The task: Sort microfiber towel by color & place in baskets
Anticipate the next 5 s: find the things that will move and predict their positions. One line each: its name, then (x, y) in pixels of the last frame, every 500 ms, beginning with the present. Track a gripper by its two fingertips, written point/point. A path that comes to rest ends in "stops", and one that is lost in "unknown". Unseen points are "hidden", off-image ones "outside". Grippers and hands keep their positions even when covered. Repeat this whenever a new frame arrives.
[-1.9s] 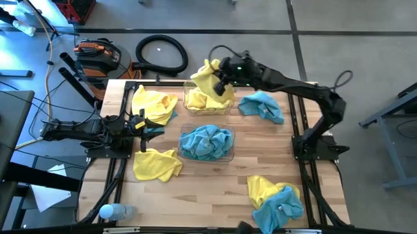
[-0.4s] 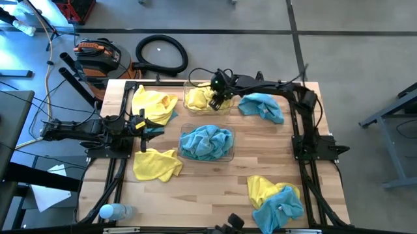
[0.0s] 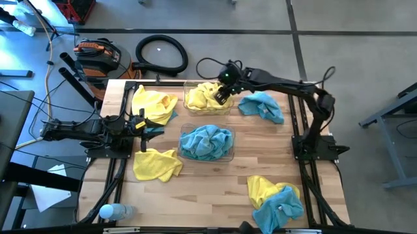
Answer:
robot's left gripper: (164, 127)/(164, 132) (164, 126)/(164, 132) (164, 126)/(164, 132) (164, 127)/(164, 132) (164, 127)/(164, 132) (164, 127)/(164, 132) (164, 127)/(164, 132) (160, 108)/(163, 112) (164, 103)/(168, 105) (162, 109)/(166, 110) (165, 111)/(165, 111)
robot's right gripper: (218, 93)/(222, 89) (240, 111)/(244, 107) (253, 128)/(256, 125) (255, 131)/(258, 129) (255, 131)/(258, 129) (254, 132)/(257, 130) (252, 144)/(254, 141) stops

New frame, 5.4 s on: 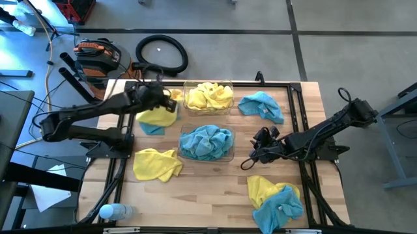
yellow microfiber towel: (160, 109) (184, 93) (203, 82) (201, 92) (198, 100) (202, 99) (205, 99) (203, 98) stops
robot's left gripper: (169, 97)/(169, 97) (184, 65)/(184, 65) (206, 62)/(206, 62) (191, 76)/(191, 76) (203, 89)/(203, 89) (214, 98)/(214, 98) (212, 98)/(214, 100) (208, 88)/(211, 90) (201, 101)/(204, 105) (172, 119)/(173, 123) (165, 123)/(166, 127)
robot's right gripper: (251, 141)/(253, 138) (251, 141)/(253, 138) (251, 141)/(253, 138) (251, 141)/(253, 138) (251, 142)/(253, 140) (251, 143)/(253, 140) (251, 143)/(253, 140) (251, 143)/(254, 140) (251, 143)/(253, 140) (250, 136)/(253, 134) (249, 120)/(253, 117)

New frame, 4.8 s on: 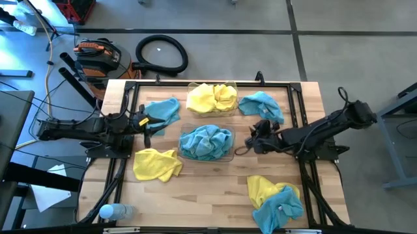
blue microfiber towel: (261, 107) (261, 107) (261, 107) (260, 111) (259, 116) (257, 112) (231, 121) (199, 132) (198, 143) (195, 144) (199, 145)
robot's right gripper: (250, 128)/(253, 126) (253, 106)/(261, 104) (264, 107)/(273, 106) (262, 115)/(269, 114) (270, 119)/(271, 119) (267, 118)/(267, 118) (240, 121)/(240, 121) (206, 132)/(206, 132) (199, 146)/(199, 146) (195, 149)/(195, 149) (202, 152)/(203, 148)

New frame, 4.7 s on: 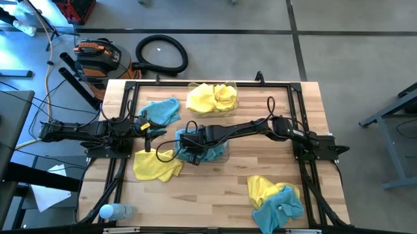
blue microfiber towel: (194, 144) (202, 146) (204, 146) (203, 146) (204, 147) stops
clear plastic basket: (201, 144) (210, 146) (212, 147) stops
robot's right gripper: (196, 150)/(197, 148) (204, 154)/(206, 148) (204, 147)/(206, 141) (206, 141)/(209, 136) (196, 146)/(199, 141) (197, 149)/(199, 144) (201, 139)/(204, 134) (232, 137)/(235, 132) (254, 145)/(256, 140) stops

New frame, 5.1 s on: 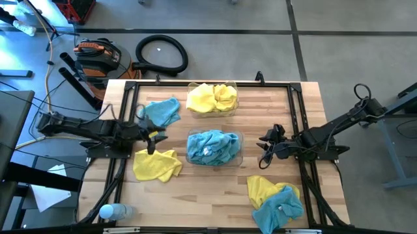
yellow microfiber towel: (156, 164) (156, 164) (155, 166) (171, 134) (204, 102) (222, 91) (222, 94) (222, 97) (223, 96) (221, 96) (219, 97)
robot's left gripper: (166, 130)/(168, 137) (165, 150)/(167, 157) (160, 159)/(161, 163) (166, 140)/(166, 140) (198, 94)/(198, 94) (231, 81)/(231, 81) (219, 98)/(220, 98) (218, 98)/(219, 101) (219, 89)/(221, 94) (225, 95)/(227, 99) (221, 98)/(223, 102)

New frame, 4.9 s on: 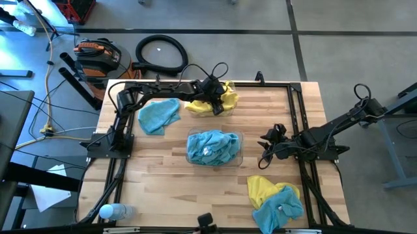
blue microfiber towel: (278, 210) (278, 210) (278, 210) (278, 210) (278, 210) (278, 210) (276, 210) (274, 207) (263, 191) (246, 168) (230, 144)
robot's left gripper: (221, 98)/(223, 102) (219, 92)/(221, 96) (209, 101)/(210, 107) (181, 126)/(182, 131) (173, 131)/(175, 136) stops
robot's right gripper: (258, 142)/(260, 138) (258, 142)/(261, 138) (258, 142)/(260, 138) (257, 144)/(259, 140) (264, 158)/(268, 154) (280, 195)/(284, 191) (277, 202)/(280, 199) (274, 192)/(275, 192) (256, 165)/(256, 165) (243, 119)/(243, 119) (235, 93)/(235, 93)

